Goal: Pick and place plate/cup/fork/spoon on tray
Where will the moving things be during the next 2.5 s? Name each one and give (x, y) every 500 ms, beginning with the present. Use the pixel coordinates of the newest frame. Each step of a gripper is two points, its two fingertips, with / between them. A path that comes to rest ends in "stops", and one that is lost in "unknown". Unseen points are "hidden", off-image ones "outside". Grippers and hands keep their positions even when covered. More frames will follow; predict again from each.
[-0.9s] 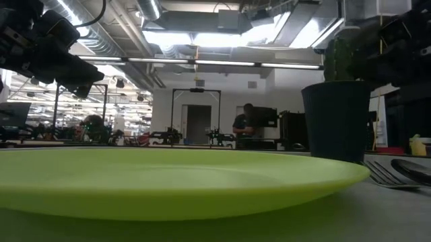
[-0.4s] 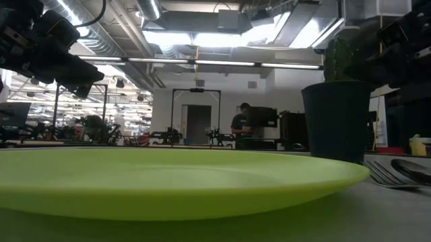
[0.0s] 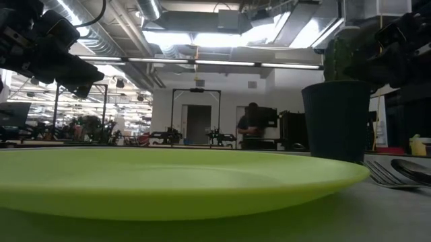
left gripper: (84, 98)/(104, 76) (84, 86)/(102, 56) (95, 79)/(107, 58) (106, 71)/(112, 60) (117, 64)/(117, 62) (117, 64)/(117, 62)
right gripper: (343, 72)/(350, 57) (343, 72)/(350, 58) (343, 72)/(348, 62) (343, 71)/(347, 65) (343, 71)/(345, 69) (343, 71)/(345, 69)

